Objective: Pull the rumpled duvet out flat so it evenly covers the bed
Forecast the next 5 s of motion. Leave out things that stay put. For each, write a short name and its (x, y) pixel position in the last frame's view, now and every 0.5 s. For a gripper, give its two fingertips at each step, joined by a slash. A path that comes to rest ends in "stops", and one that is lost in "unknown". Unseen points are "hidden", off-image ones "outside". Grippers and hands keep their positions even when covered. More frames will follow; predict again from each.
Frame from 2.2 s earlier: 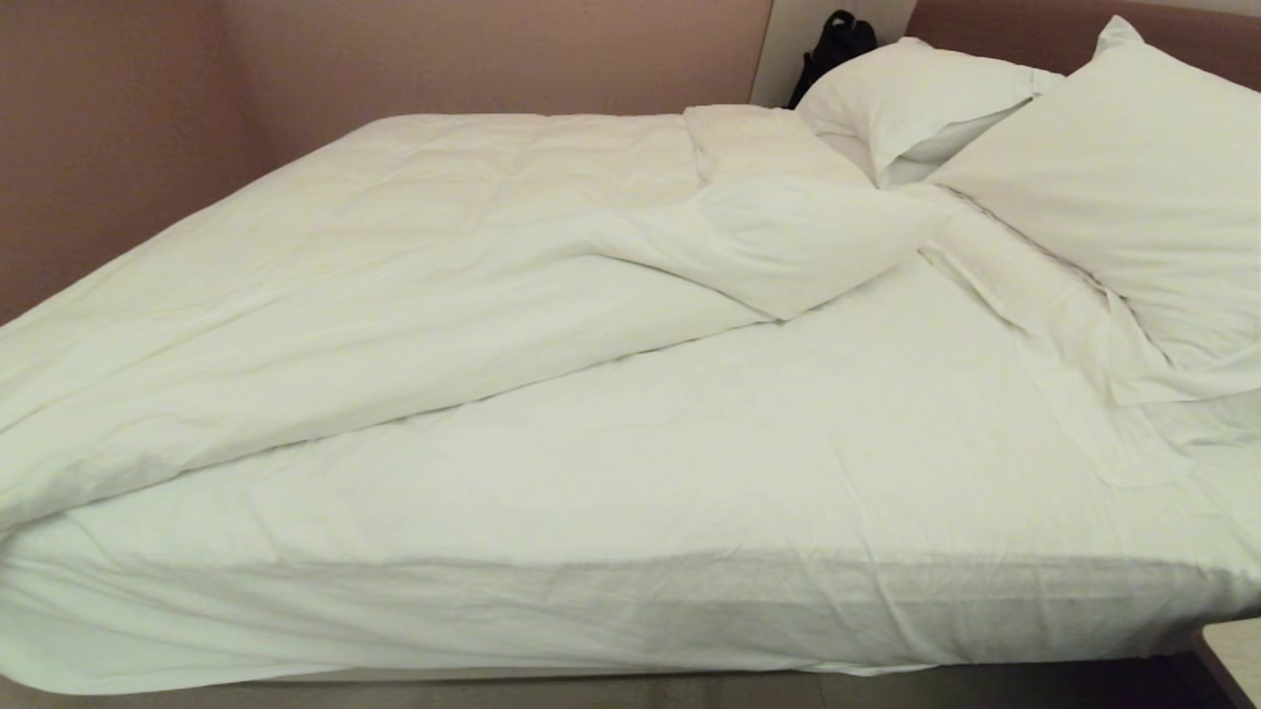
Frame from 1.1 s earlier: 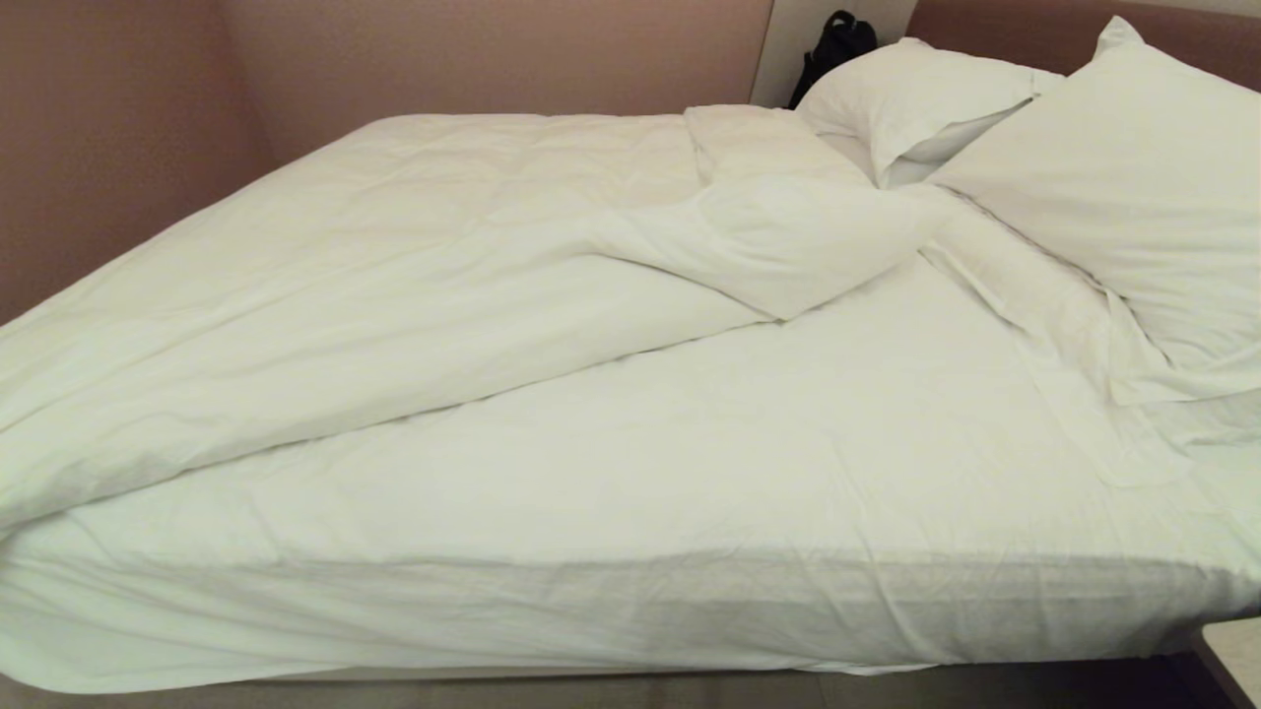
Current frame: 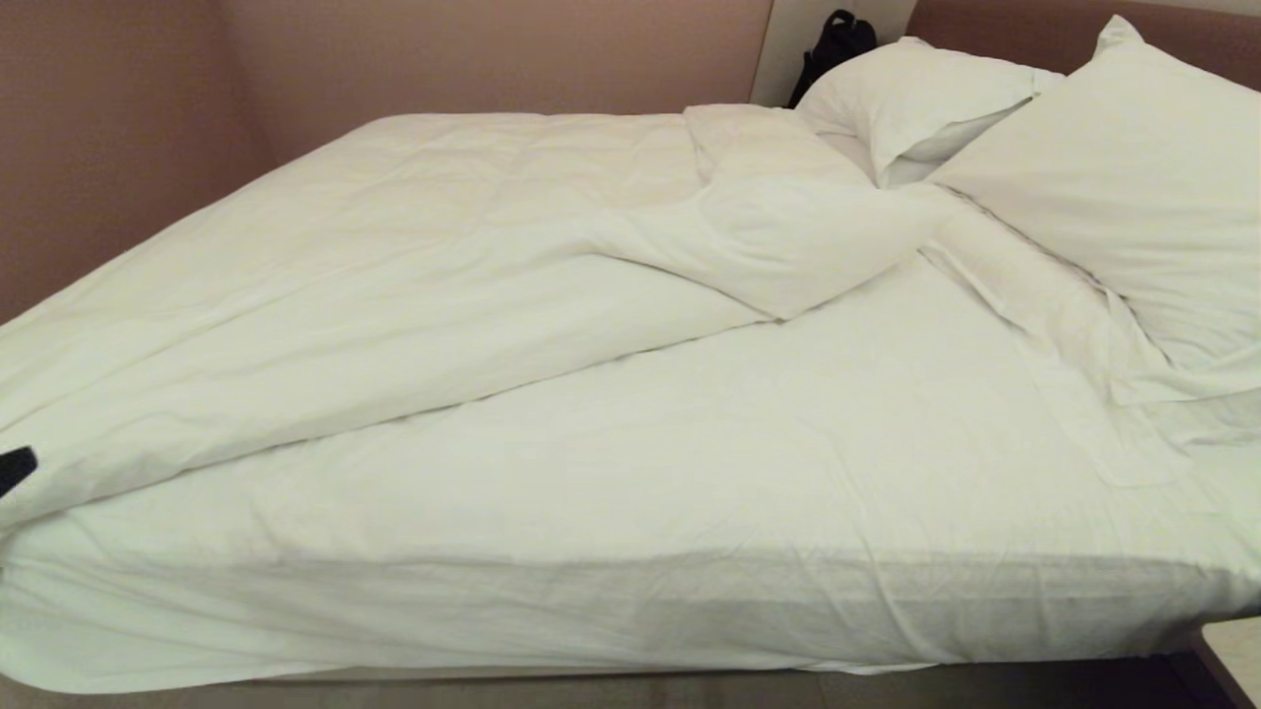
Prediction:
robot's left gripper: (18, 464)/(23, 463) (125, 355)/(130, 354) (188, 326)/(192, 325) (226, 315)/(230, 315) (236, 323)/(239, 322) (256, 327)/(259, 326) (265, 339)/(290, 332) (251, 328)/(319, 304) (272, 358)/(350, 328) (290, 378)/(367, 346) (303, 403)/(379, 373)

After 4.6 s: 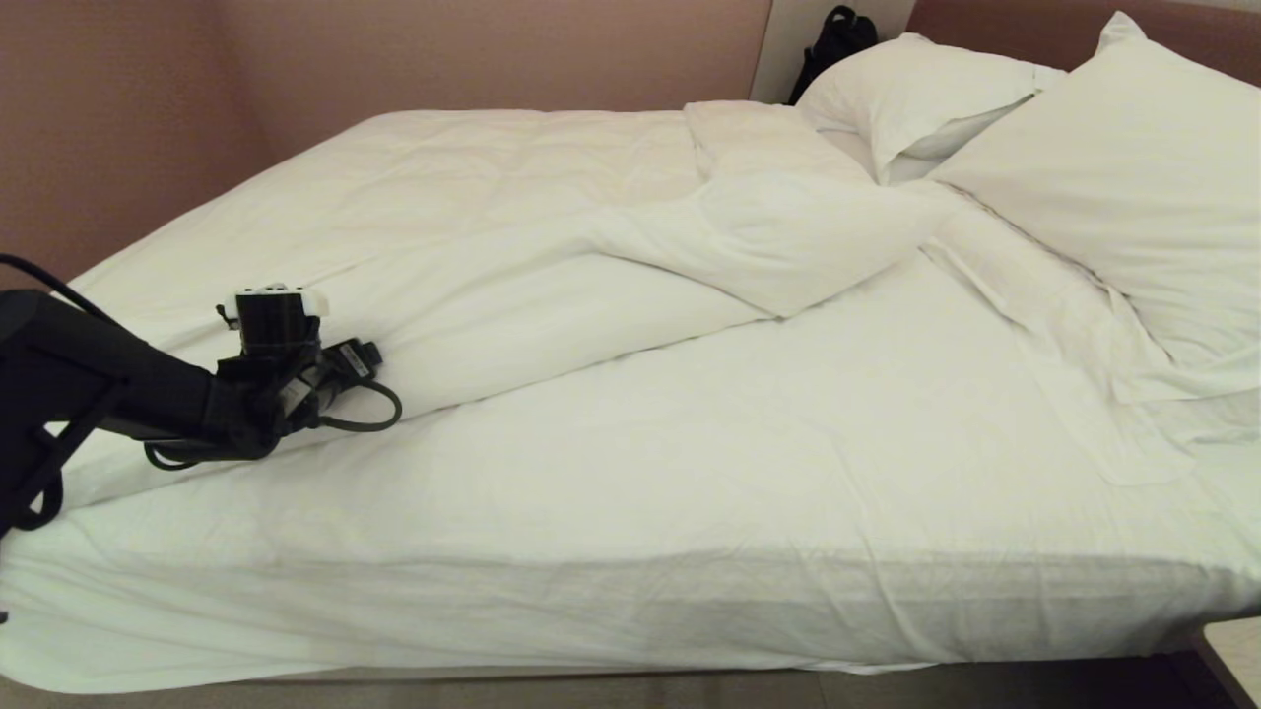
robot's left gripper: (293, 383)/(370, 351) (304, 406)/(380, 376) (308, 416)/(384, 387) (325, 413)/(369, 396) (347, 399)/(349, 398) (349, 388)/(352, 387) (346, 416)/(349, 416) (342, 440)/(345, 439) (323, 441)/(370, 430) (264, 382)/(351, 356) (225, 330)/(305, 302)

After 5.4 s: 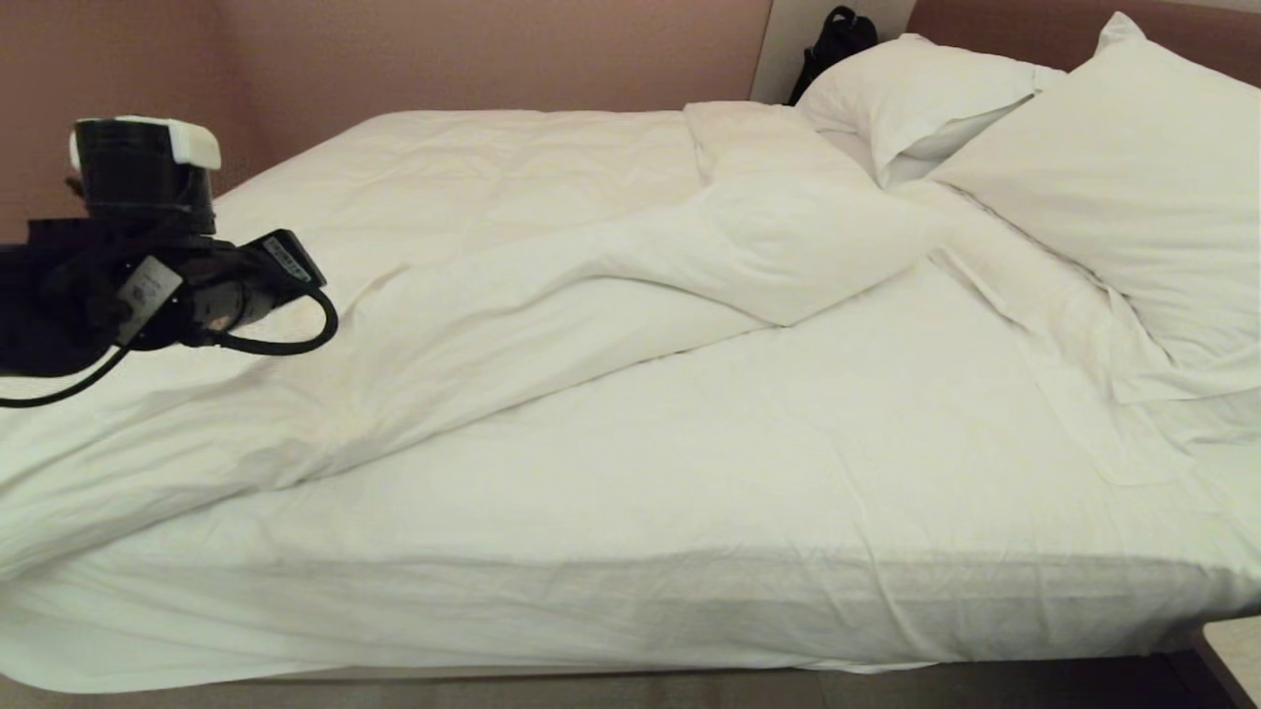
robot's left gripper: (279, 286)/(283, 284) (281, 300)/(284, 299) (289, 311)/(291, 310) (315, 304)/(318, 303) (321, 307)/(330, 305) (280, 308)/(340, 296) (283, 325)/(360, 307) (306, 359)/(382, 340) (319, 379)/(393, 359) (324, 384)/(398, 365) (330, 387)/(396, 370)

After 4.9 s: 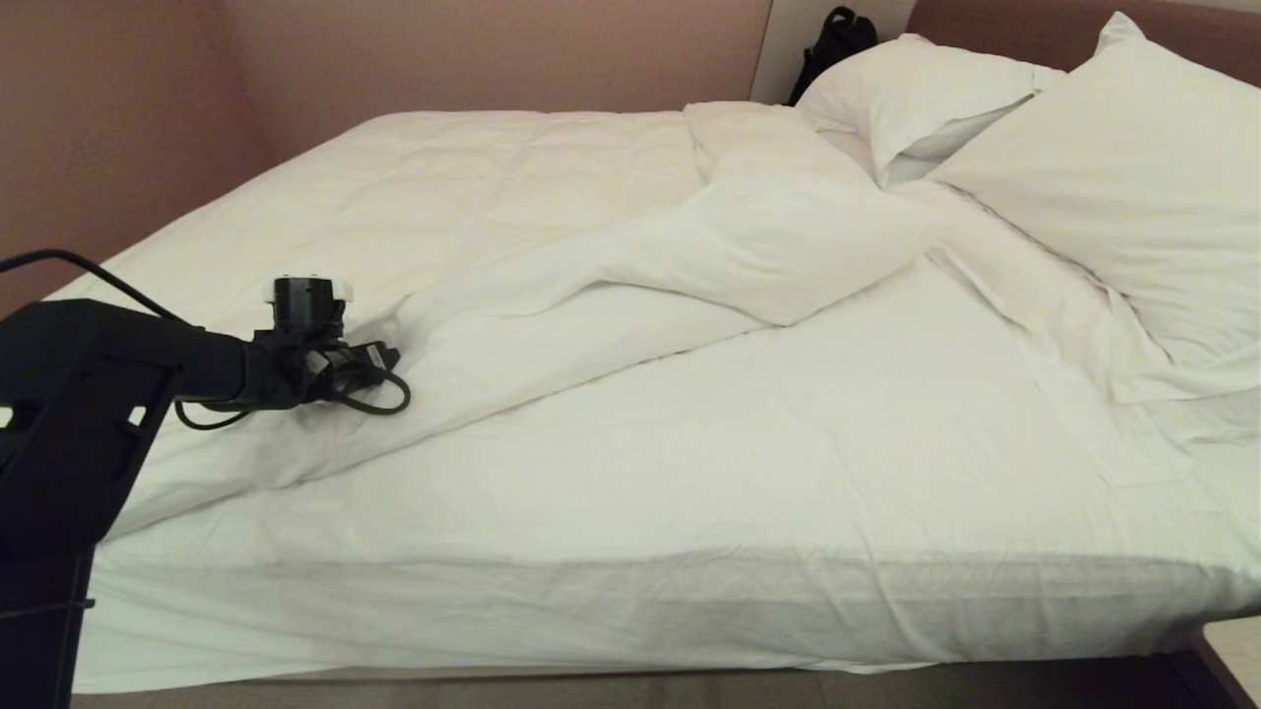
white duvet: (410, 286) (410, 286) (410, 286) (410, 287) (408, 290) (405, 298) (399, 310) (396, 318) stops
robot's left gripper: (326, 387)/(399, 367) (346, 384)/(384, 375) (364, 381)/(373, 379) (360, 372)/(367, 371) (327, 367)/(334, 365) (320, 418)/(328, 417) (325, 482)/(333, 480) (321, 503)/(361, 496) (262, 464)/(350, 447) (165, 343)/(288, 332) (182, 265)/(283, 250)

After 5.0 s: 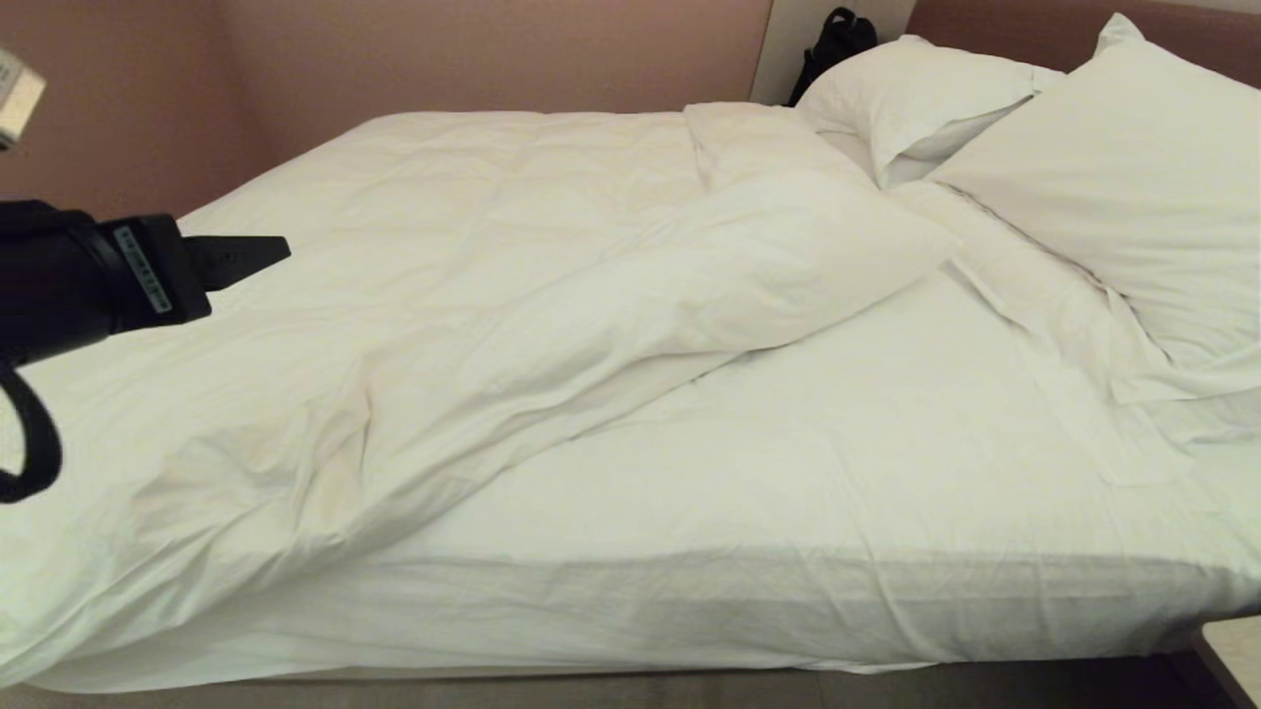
white duvet: (394, 323) (394, 323) (394, 323) (394, 323) (394, 323) (393, 325) (391, 329) (388, 341) (385, 351) stops
robot's left gripper: (182, 265)/(283, 250) (269, 266)/(273, 266) (290, 295)/(292, 294) (306, 336)/(308, 335) (327, 377)/(329, 376) (353, 402)/(355, 401) (358, 425)/(360, 423) (365, 471)/(367, 470) (371, 580)/(373, 579) (347, 573)/(350, 572) (339, 458)/(342, 457)

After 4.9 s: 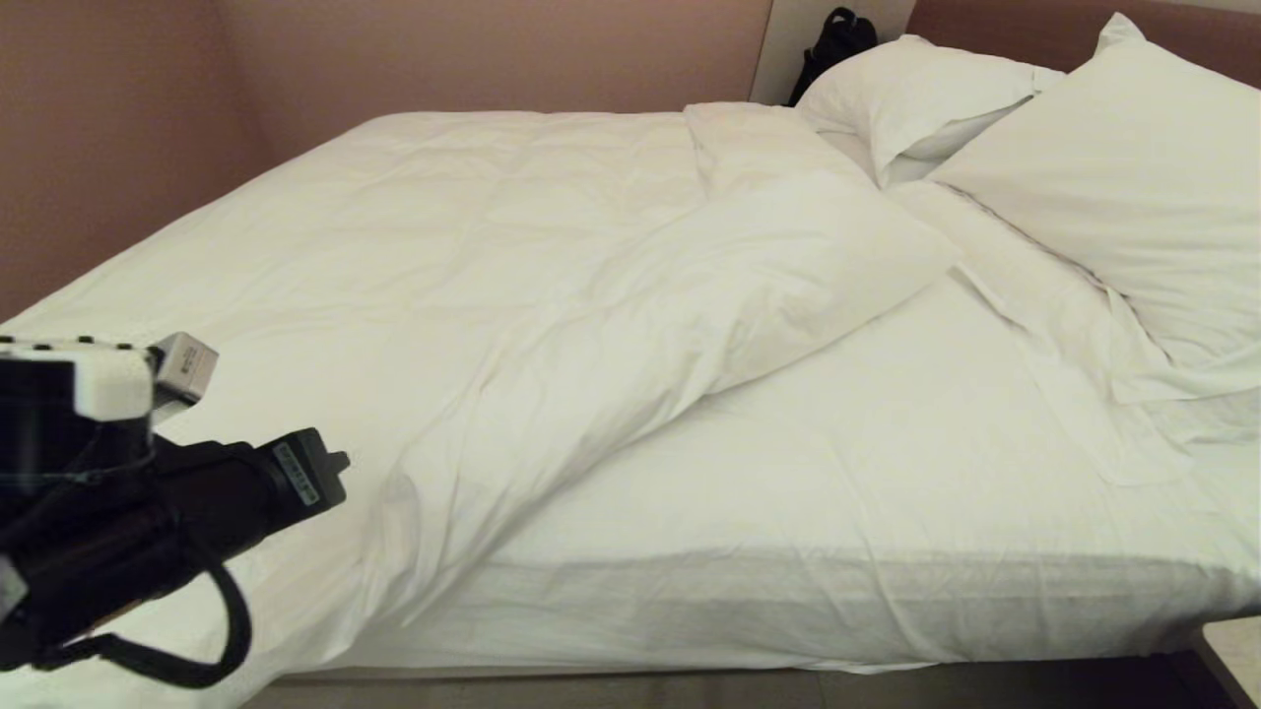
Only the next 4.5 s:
robot's left gripper: (338, 464)/(341, 463) (370, 471)/(373, 469) (387, 509)/(389, 508) (418, 573)/(421, 572) (463, 665)/(466, 665) (433, 619)/(436, 619) (406, 489)/(409, 488) (468, 422)/(471, 422) (497, 381)/(499, 381) (492, 352)/(494, 352)

